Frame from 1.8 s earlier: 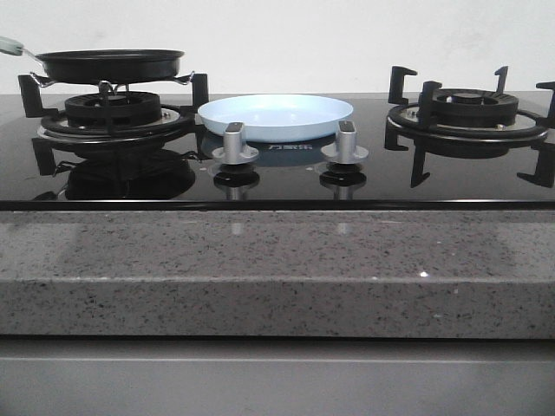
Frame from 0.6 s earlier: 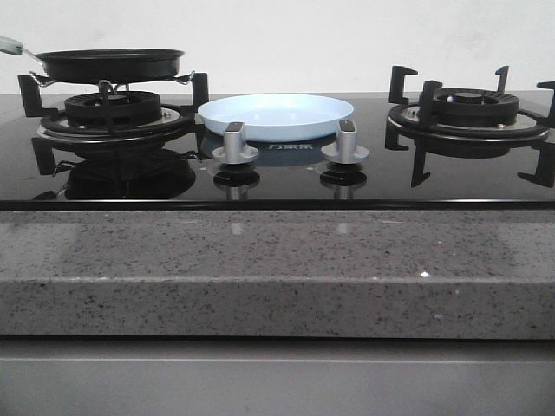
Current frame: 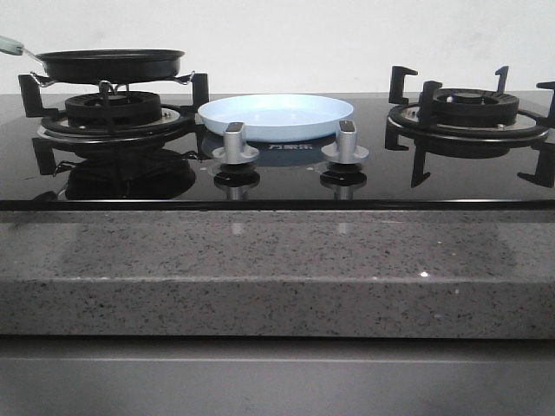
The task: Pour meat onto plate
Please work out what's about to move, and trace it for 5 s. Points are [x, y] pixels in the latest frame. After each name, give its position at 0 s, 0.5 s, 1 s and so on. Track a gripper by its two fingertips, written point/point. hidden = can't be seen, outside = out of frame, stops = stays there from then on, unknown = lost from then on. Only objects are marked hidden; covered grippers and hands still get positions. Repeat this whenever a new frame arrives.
light blue plate: [276, 117] [276, 117] [276, 117] [276, 117] [276, 117] [276, 117] [276, 117] [276, 117] [276, 114] [283, 92] [305, 55]
robot's right gripper: outside outside outside outside [413, 5]/[453, 10] [352, 65]/[384, 70] [330, 82]/[358, 86] [333, 107]/[360, 110] [332, 110]/[336, 111] [343, 55]/[346, 55] [391, 19]/[394, 20]

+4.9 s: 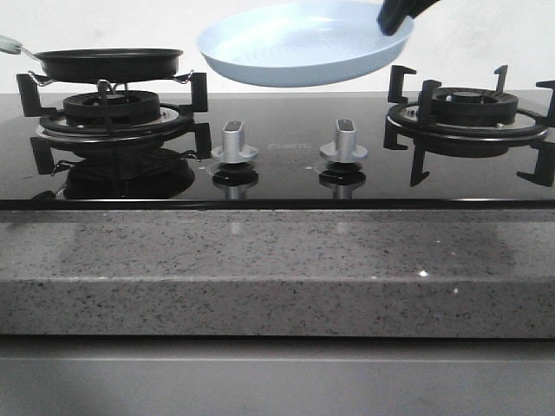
light blue plate: [305, 43] [306, 104] [303, 130] [301, 134] stops
black frying pan: [108, 65] [108, 65] [108, 65] [108, 65] [108, 65] [108, 65] [108, 65] [108, 65] [108, 65] [110, 62] [115, 35]
robot's right gripper: [382, 17]/[385, 18] [404, 91]/[406, 91] [384, 95]/[386, 96] [382, 102]/[385, 103] stops

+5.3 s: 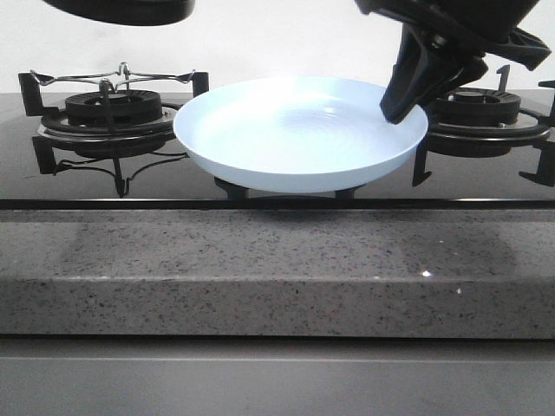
black frying pan: [116, 3] [211, 8] [248, 38] [247, 13] [251, 3] [249, 0] [235, 0] [166, 0] [121, 17] [118, 43] [116, 56]
brown meat slices: hidden [224, 8] [251, 55] [250, 47] [267, 108] [276, 138] [277, 144] stops

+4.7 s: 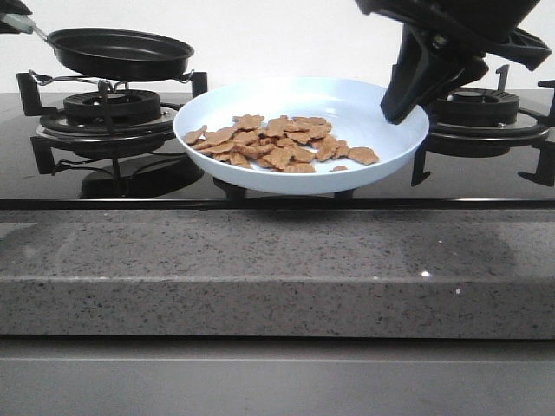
light blue plate: [301, 134] [301, 134] [301, 134] [301, 134] [301, 134] [301, 134] [300, 132] [301, 76] [294, 88] [285, 121] [284, 121]
black frying pan: [117, 54] [116, 58] [114, 62] stops
brown meat slices: [277, 144] [277, 144] [277, 144] [277, 144] [277, 144] [277, 144] [277, 142] [282, 84] [274, 93] [264, 122] [264, 122]
robot's right gripper: [382, 103]/[385, 104] [382, 103]/[385, 104] [382, 103]/[385, 104] [382, 103]/[385, 104] [382, 104]/[385, 105] [382, 104]/[385, 105] [382, 104]/[385, 105] [382, 39]/[384, 40] [343, 68]/[345, 69] [341, 100]/[352, 102] [349, 29]/[380, 36]

